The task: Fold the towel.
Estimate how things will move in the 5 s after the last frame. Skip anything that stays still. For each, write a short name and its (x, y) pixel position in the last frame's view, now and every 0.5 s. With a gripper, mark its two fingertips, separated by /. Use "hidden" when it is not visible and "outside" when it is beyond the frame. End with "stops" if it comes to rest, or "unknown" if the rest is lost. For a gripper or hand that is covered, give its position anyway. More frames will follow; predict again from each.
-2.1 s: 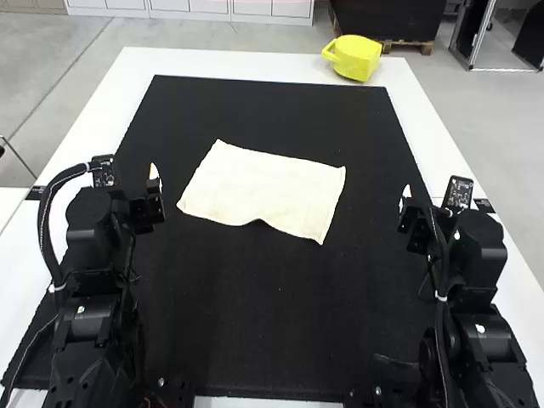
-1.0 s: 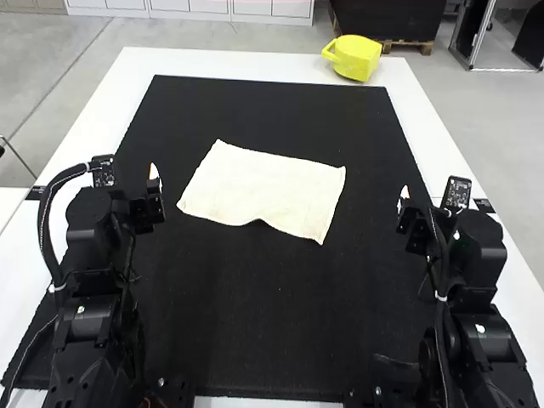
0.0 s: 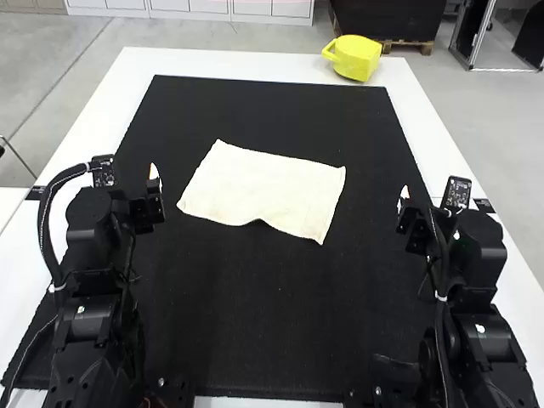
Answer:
robot's left gripper: (109, 178)/(154, 168) (109, 178)/(154, 168) (109, 178)/(154, 168) (96, 139)/(147, 144) (69, 18)/(131, 30) (138, 97)/(177, 106) (178, 161)/(209, 169) (186, 158)/(214, 163) (191, 149)/(218, 155) (197, 150)/(223, 155) (198, 149)/(223, 153)
robot's right gripper: (408, 188)/(451, 193) (408, 188)/(451, 193) (408, 188)/(451, 193) (416, 168)/(466, 160) (441, 51)/(500, 36) (370, 179)/(404, 181) (355, 182)/(386, 187) (348, 177)/(376, 183) (341, 176)/(368, 181) (336, 171)/(361, 177) (333, 169)/(357, 174)

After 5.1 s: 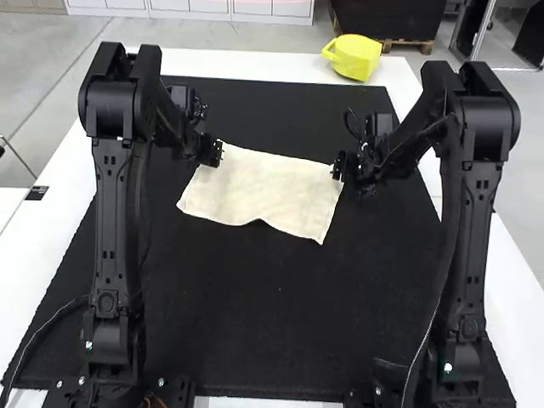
cream towel: (264, 190) (264, 190) (264, 190) (263, 189) (262, 189) (261, 188) (259, 188) (257, 189) (253, 189) stops
robot's left gripper: (198, 149)/(223, 152) (198, 156)/(223, 159) (201, 157)/(216, 159) (210, 157)/(210, 157) (210, 155)/(210, 155) (204, 153)/(204, 153) (202, 150)/(202, 150) (201, 151)/(201, 151) (197, 145)/(197, 145) (180, 149)/(180, 149) (180, 151)/(180, 151)
robot's right gripper: (332, 168)/(357, 174) (330, 165)/(354, 170) (334, 170)/(351, 172) (342, 172)/(342, 172) (342, 171)/(342, 171) (342, 149)/(342, 149) (341, 159)/(341, 159) (341, 152)/(341, 152) (343, 160)/(343, 160) (344, 153)/(344, 153) (335, 154)/(346, 158)

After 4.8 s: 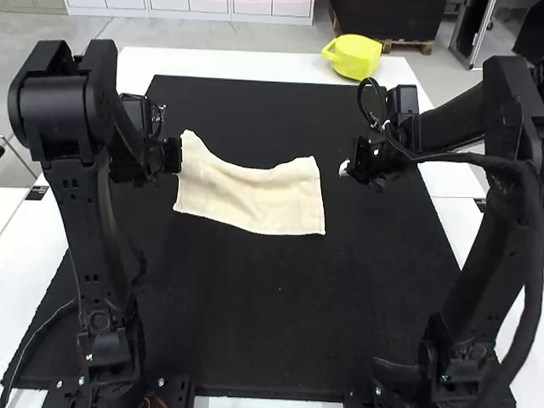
cream towel: (250, 191) (250, 191) (250, 191) (250, 191) (250, 190) (251, 189) (250, 185) (245, 180) (243, 181) (243, 188) (242, 194)
robot's left gripper: (180, 150)/(180, 150) (180, 151)/(180, 151) (180, 149)/(180, 149) (180, 148)/(180, 148) (180, 148)/(180, 148) (180, 148)/(180, 148) (181, 143)/(181, 143) (182, 128)/(182, 128) (195, 130)/(195, 130) (187, 149)/(187, 149) (182, 154)/(182, 154)
robot's right gripper: (342, 165)/(342, 165) (322, 156)/(343, 164) (312, 159)/(334, 165) (308, 157)/(329, 163) (313, 161)/(315, 161) (318, 160)/(318, 160) (327, 156)/(327, 156) (333, 154)/(333, 154) (333, 159)/(333, 159) (332, 175)/(332, 175) (331, 184)/(331, 184)

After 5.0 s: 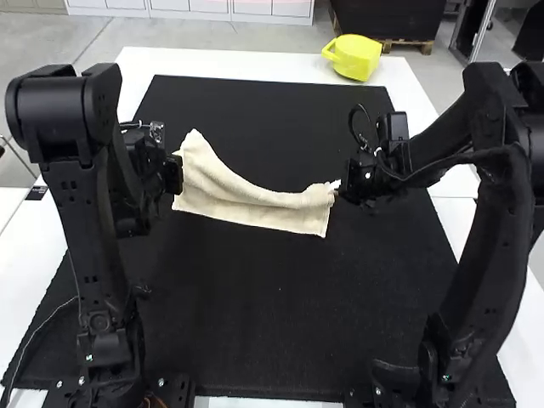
cream towel: (242, 194) (244, 199) (247, 204) (249, 207) (250, 208) (250, 208) (251, 209) (253, 210) (253, 206) (246, 201) (237, 200)
robot's left gripper: (182, 154)/(182, 154) (182, 165)/(182, 165) (177, 180)/(177, 180) (157, 180)/(188, 188) (136, 168)/(170, 169) (134, 157)/(168, 157) (132, 150)/(167, 150) (123, 152)/(158, 150) stops
robot's right gripper: (331, 184)/(331, 184) (331, 199)/(331, 199) (331, 208)/(331, 208) (320, 209)/(341, 216) (319, 209)/(340, 216) (311, 201)/(332, 208) (315, 213)/(325, 216) (322, 220)/(322, 220) (327, 193)/(327, 193) (285, 169)/(285, 169) (250, 179)/(250, 179)

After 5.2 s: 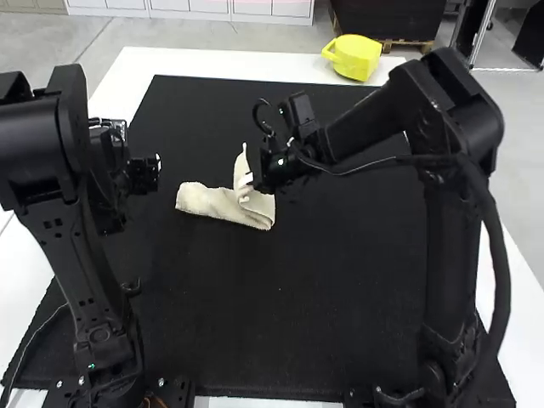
cream towel: (234, 200) (228, 199) (223, 198) (219, 197) (215, 197) (212, 200) stops
robot's left gripper: (122, 159)/(157, 156) (122, 160)/(157, 156) (122, 160)/(157, 157) (123, 163)/(158, 160) (123, 163)/(158, 160) (122, 163)/(158, 160) (122, 162)/(157, 159) (121, 158)/(157, 155) (121, 158)/(156, 154) (121, 157)/(156, 153) (122, 148)/(158, 143)
robot's right gripper: (240, 180)/(240, 180) (221, 174)/(221, 174) (209, 176)/(209, 176) (199, 172)/(199, 172) (186, 173)/(194, 174) (184, 137)/(184, 137) (203, 161)/(203, 161) (204, 178)/(204, 178) (199, 180)/(199, 180) (199, 192)/(199, 192) (198, 161)/(198, 161)

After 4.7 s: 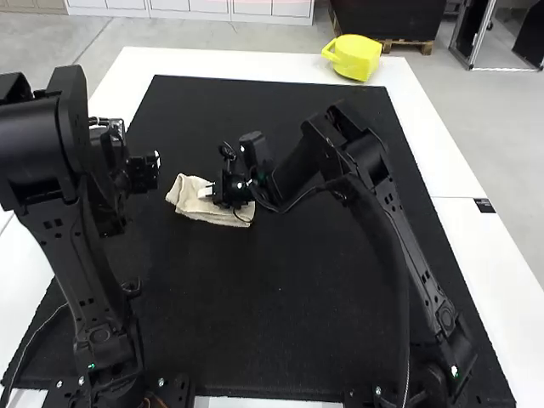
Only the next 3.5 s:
robot's left gripper: (121, 158)/(156, 153) (131, 130)/(166, 126) (141, 66)/(182, 65) (94, 7)/(152, 11) (59, 10)/(130, 19) (91, 77)/(151, 88) (70, 153)/(123, 138) (94, 191)/(139, 171)
robot's right gripper: (199, 190)/(199, 191) (204, 105)/(204, 105) outside/(271, 14) outside outside (465, 85)/(529, 90) (430, 156)/(479, 165) (413, 187)/(455, 197)

